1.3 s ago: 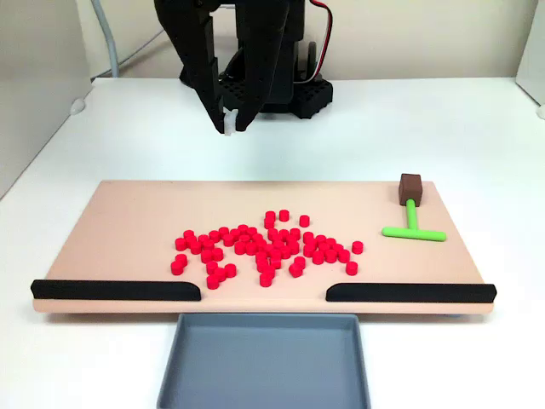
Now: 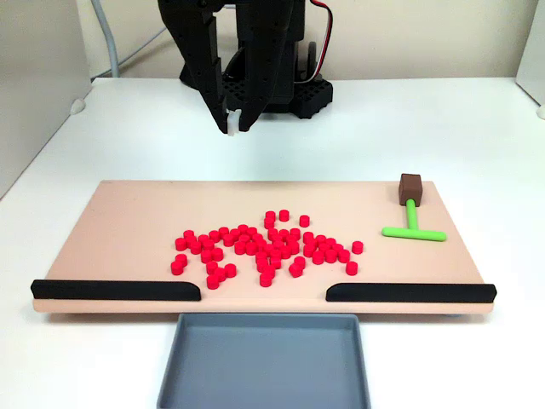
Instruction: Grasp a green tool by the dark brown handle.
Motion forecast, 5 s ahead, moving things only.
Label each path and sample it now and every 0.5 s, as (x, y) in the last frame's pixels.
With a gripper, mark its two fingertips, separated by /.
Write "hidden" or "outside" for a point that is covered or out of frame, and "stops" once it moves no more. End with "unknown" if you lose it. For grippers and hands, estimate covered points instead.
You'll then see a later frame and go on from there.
gripper: (231, 134)/(232, 134) (237, 134)/(238, 134) (307, 132)/(307, 132) (375, 144)/(375, 144) (401, 154)/(401, 154) (388, 139)/(389, 139) (393, 139)/(393, 139) (400, 147)/(401, 147) (403, 150)/(404, 150) (403, 161)/(444, 164) (395, 166)/(432, 169)

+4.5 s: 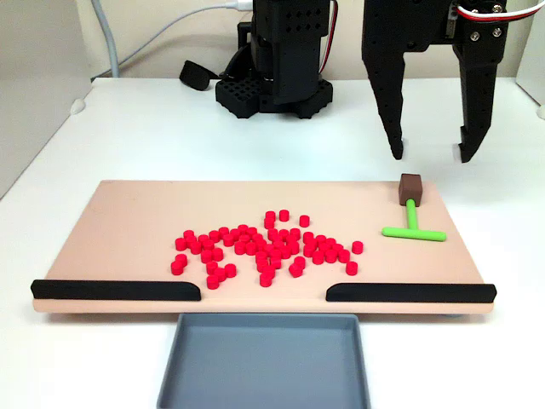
green T-shaped tool with brown handle: (412, 210) (412, 210) (412, 210) (412, 210) (414, 210) (416, 210) (414, 210) (408, 209) (404, 193) (343, 142) (240, 132)
gripper: (403, 161)/(444, 164) (395, 166)/(432, 169) (383, 175)/(420, 178) (382, 185)/(420, 188) (381, 186)/(410, 188) (385, 190)/(414, 192) (387, 190)/(411, 192) (389, 189)/(404, 190) (392, 188)/(405, 189) (318, 127)/(332, 127) (227, 119)/(241, 119)

